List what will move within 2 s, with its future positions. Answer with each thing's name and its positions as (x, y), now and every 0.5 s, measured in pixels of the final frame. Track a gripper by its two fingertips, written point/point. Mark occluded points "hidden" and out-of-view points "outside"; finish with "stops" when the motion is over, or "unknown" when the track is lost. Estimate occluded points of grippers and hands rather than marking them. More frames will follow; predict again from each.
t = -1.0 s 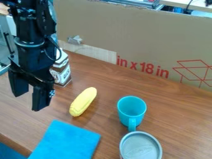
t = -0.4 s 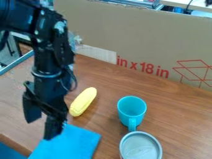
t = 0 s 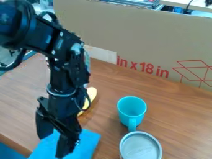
blue cloth: (64, 150) (64, 150) (59, 146) (27, 126) (9, 111)
black robot gripper: (45, 137)/(63, 157) (47, 147)/(66, 158) (44, 146)/(61, 158) (16, 125)/(27, 140) (0, 106)/(10, 119)

